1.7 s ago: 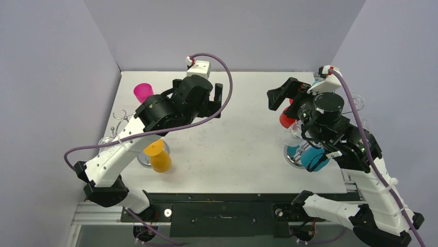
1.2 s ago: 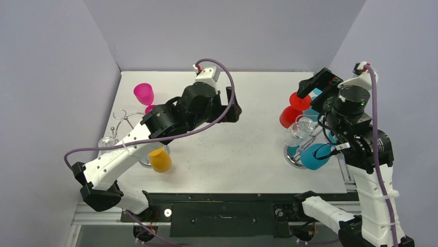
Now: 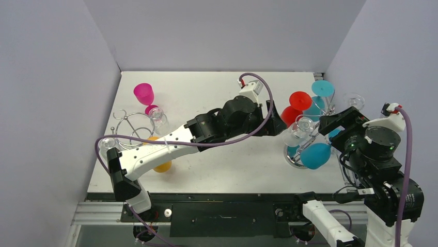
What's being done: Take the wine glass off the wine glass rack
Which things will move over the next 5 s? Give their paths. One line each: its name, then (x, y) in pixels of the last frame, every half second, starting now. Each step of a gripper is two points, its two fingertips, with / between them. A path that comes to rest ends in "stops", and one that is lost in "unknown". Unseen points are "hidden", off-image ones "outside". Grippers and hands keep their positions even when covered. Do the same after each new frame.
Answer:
robot's left gripper: (268, 125)/(285, 125) (257, 122)/(273, 122) (252, 120)/(267, 119) (253, 120)/(268, 120) (252, 121)/(267, 120) stops
robot's right gripper: (322, 116)/(337, 129) (309, 124)/(318, 132) (307, 126)/(314, 133) (308, 124)/(311, 128) (306, 123)/(309, 127) (307, 124)/(308, 125) (308, 124)/(308, 125) (308, 126)/(309, 127) (308, 125)/(308, 125) (308, 124)/(308, 124) (307, 122)/(307, 122)

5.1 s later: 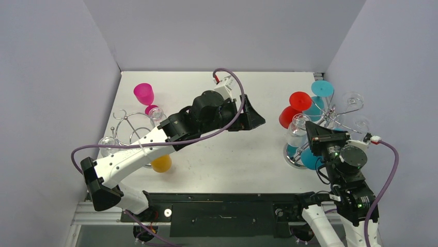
clear wine glass: (297, 130) (298, 127) (303, 127) (306, 129) (308, 132) (309, 135) (308, 137) (305, 140) (299, 141) (293, 138) (285, 121)
robot's right gripper: (307, 121)/(307, 121) (307, 117)/(307, 118) (312, 117)/(312, 117) (314, 119)/(314, 119) (319, 121)/(319, 121) (319, 124)/(319, 124) (318, 127)/(318, 127) (314, 130)/(314, 130) (308, 131)/(308, 131) (300, 127)/(300, 127) (296, 109)/(296, 109)

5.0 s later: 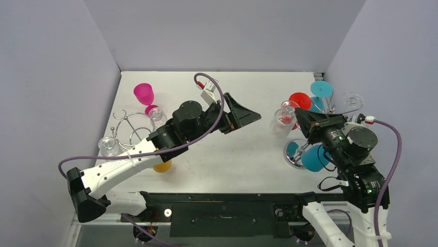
clear wine glass: (284, 119) (267, 104) (256, 91) (253, 85) (253, 83) (245, 84) hidden (230, 106) (229, 112) (227, 116) (227, 116)
robot's left gripper: (248, 121)/(260, 116) (251, 115)/(260, 109) (249, 106)/(252, 102) (247, 95)/(247, 94) (249, 88)/(249, 88) (242, 87)/(243, 87) (244, 93)/(244, 93) (236, 104)/(236, 104) (232, 114)/(233, 114) (229, 117)/(232, 118) (228, 111)/(236, 112)
robot's right gripper: (296, 108)/(296, 108) (277, 91)/(277, 91) (274, 80)/(274, 80) (275, 74)/(274, 74) (277, 74)/(277, 75) (308, 75)/(307, 88) (317, 87)/(325, 99) (307, 98)/(318, 108) (298, 108)/(309, 117) (295, 111)/(305, 120) (296, 111)/(306, 120)

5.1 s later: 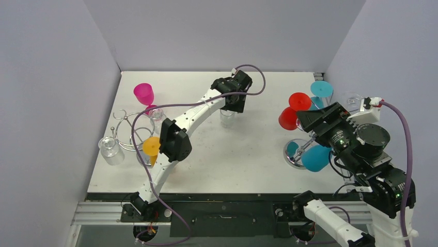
blue wine glass: (324, 151) (324, 151) (324, 151) (324, 151) (324, 151) (327, 150) (332, 149) (337, 152) (337, 153) (333, 152) (328, 149)
robot's left gripper: (227, 110)/(236, 112) (227, 96)/(241, 98) (227, 95)/(245, 98) (223, 97)/(241, 100) (221, 98)/(239, 101) (217, 99)/(234, 102) stops
robot's right gripper: (297, 111)/(308, 121) (319, 117)/(329, 129) (342, 140)/(349, 151) (345, 140)/(350, 151) (344, 139)/(347, 146) (339, 140)/(340, 145) (342, 139)/(342, 139) (343, 139)/(343, 139) (344, 141)/(344, 141) (340, 139)/(340, 139) (336, 138)/(336, 138)

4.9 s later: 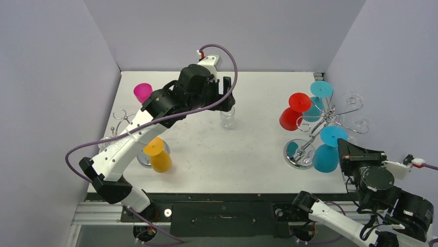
blue wine glass: (329, 150) (326, 147) (329, 143) (332, 143) (334, 143) (338, 146) (341, 150) (342, 154) (334, 154) (324, 152) (300, 143)
robot's right gripper: (337, 138)/(337, 138) (333, 135)/(333, 135) (339, 133)/(339, 133) (343, 133)/(343, 133) (345, 134)/(345, 134) (349, 136)/(349, 136) (354, 140)/(354, 140) (357, 145)/(357, 145) (351, 147)/(351, 147) (342, 143)/(342, 143) (309, 131)/(309, 131)

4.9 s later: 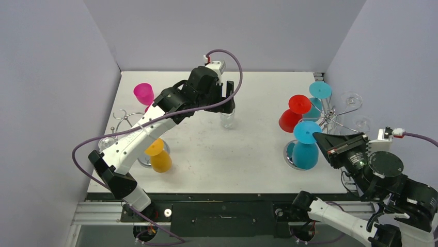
blue wine glass: (306, 146) (265, 126) (243, 93) (238, 73) (233, 54) (232, 50) (232, 51) (223, 65) (209, 88) (202, 101) (202, 106)
robot's left gripper: (216, 103)/(233, 105) (204, 87)/(222, 88) (187, 67)/(205, 62) (201, 67)/(209, 58) (211, 57)/(210, 49) (217, 56)/(213, 52) (220, 55)/(220, 55) (211, 51)/(211, 51) (209, 85)/(209, 85) (209, 99)/(209, 99) (210, 103)/(211, 103)
robot's right gripper: (312, 133)/(312, 133) (267, 112)/(267, 112) (248, 76)/(248, 76) (260, 38)/(260, 38) (262, 33)/(262, 33) (265, 34)/(265, 34) (270, 40)/(268, 42) (279, 60)/(277, 73) (279, 90)/(286, 100) (286, 97)/(294, 105) (287, 101)/(295, 109)

